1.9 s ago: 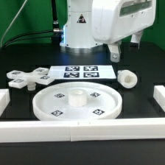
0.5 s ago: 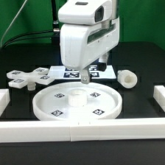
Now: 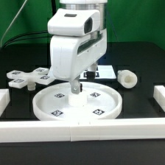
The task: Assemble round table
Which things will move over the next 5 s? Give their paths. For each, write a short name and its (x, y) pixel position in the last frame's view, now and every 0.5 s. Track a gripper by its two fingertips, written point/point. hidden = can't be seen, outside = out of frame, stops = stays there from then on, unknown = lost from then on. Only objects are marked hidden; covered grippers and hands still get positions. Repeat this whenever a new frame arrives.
white round tabletop: (77, 103) (77, 103) (78, 103) (78, 102) (83, 103) (107, 105) (116, 104) (117, 105) stops
gripper: (77, 91)/(89, 80) (71, 101)/(82, 89) (70, 105)/(82, 92) (73, 103)/(80, 95) (78, 103)/(84, 95) (103, 106)/(108, 97) (113, 105)/(117, 96) (112, 107)/(117, 93) (110, 83)/(120, 73) (116, 74)/(134, 67) (109, 71)/(131, 66)

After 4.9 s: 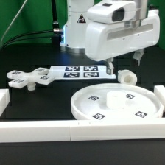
white cylindrical table leg: (127, 77) (127, 77) (127, 77) (127, 77) (127, 77) (127, 77) (128, 74) (129, 67) (131, 60) (130, 56) (128, 55)
gripper: (112, 73)/(132, 67) (109, 71)/(133, 66) (111, 66)/(136, 64) (111, 69)/(136, 67) (115, 77)/(139, 75) (116, 82)/(139, 79) (120, 81)/(135, 79) (121, 60)/(136, 57) (123, 64)/(139, 60) (121, 59)/(138, 55) (117, 55)/(135, 51)

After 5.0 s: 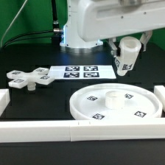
white cylindrical table leg: (128, 55) (121, 63) (120, 68) (119, 72) (118, 76) (118, 77) (117, 79) (116, 80) stops
gripper: (117, 55)/(135, 51) (110, 59)/(129, 57) (108, 61)/(126, 60) (110, 68)/(128, 66) (110, 72)/(127, 70) (109, 74)/(127, 73) (100, 64)/(129, 61) (101, 63)/(129, 61) (103, 65)/(130, 60) (104, 66)/(131, 60) (102, 75)/(128, 68)

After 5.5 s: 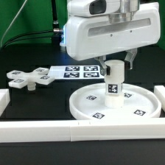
white cylindrical table leg: (114, 80) (115, 79) (115, 80) (116, 81) (118, 81) (117, 82) stops
gripper: (108, 74)/(123, 70) (107, 74)/(125, 70) (104, 73)/(124, 73) (106, 72)/(123, 74) (109, 71)/(119, 75) (113, 71)/(120, 76) (110, 70)/(130, 74) (103, 71)/(132, 71) (101, 74)/(132, 69) (111, 74)/(137, 67) (111, 77)/(130, 68)

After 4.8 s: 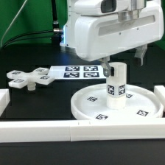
gripper: (111, 75)/(134, 67) (114, 80)/(124, 69) (117, 81)/(117, 70) (118, 80)/(115, 71) (116, 79)/(115, 72) (112, 78)/(120, 72) (110, 77)/(123, 73) (107, 76)/(125, 74) (107, 75)/(125, 76) (109, 74)/(124, 77) (116, 72)/(123, 78)

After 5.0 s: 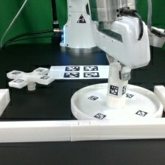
gripper: (116, 72)/(123, 78) (114, 71)/(129, 79) (109, 74)/(134, 78) (103, 75)/(133, 74) (103, 77)/(133, 72) (107, 79)/(130, 71) (109, 80)/(125, 70) (117, 85)/(119, 73) (119, 85)/(113, 73) (117, 83)/(113, 75) (114, 83)/(116, 75)

